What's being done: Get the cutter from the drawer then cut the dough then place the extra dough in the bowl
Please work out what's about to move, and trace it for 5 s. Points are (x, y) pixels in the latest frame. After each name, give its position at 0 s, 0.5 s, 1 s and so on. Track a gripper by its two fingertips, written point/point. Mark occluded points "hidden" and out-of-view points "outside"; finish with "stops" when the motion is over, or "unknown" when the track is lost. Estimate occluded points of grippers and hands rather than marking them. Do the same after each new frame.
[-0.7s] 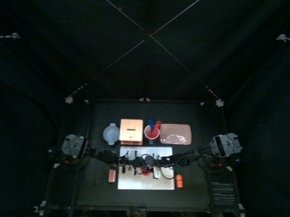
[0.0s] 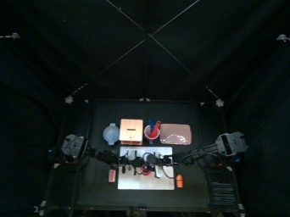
pink dough ring: (145, 169) (145, 169) (145, 169) (145, 169) (145, 169) (145, 169) (145, 169) (145, 169) (148, 167) (143, 161) (132, 144)
round red cutter: (146, 169) (155, 164) (159, 162) stops
left gripper: (140, 171)/(140, 164) (140, 170)/(140, 164) (140, 170)/(140, 163) (140, 169)/(140, 162) (140, 169)/(141, 162) (140, 170)/(143, 163) (141, 170)/(145, 164) (143, 168)/(144, 165) (146, 165)/(146, 163) (142, 158)/(142, 156) (130, 141)/(130, 139)
right gripper: (146, 169)/(146, 167) (155, 165)/(155, 162) (159, 163)/(159, 160) stops

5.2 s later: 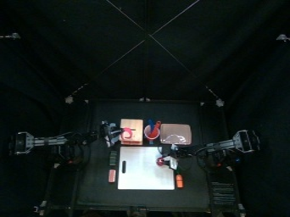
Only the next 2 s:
pink dough ring: (126, 134) (114, 129) (114, 131) (113, 133) (113, 135)
left gripper: (124, 131)/(124, 129) (112, 127)/(111, 125) (112, 128)/(110, 125) stops

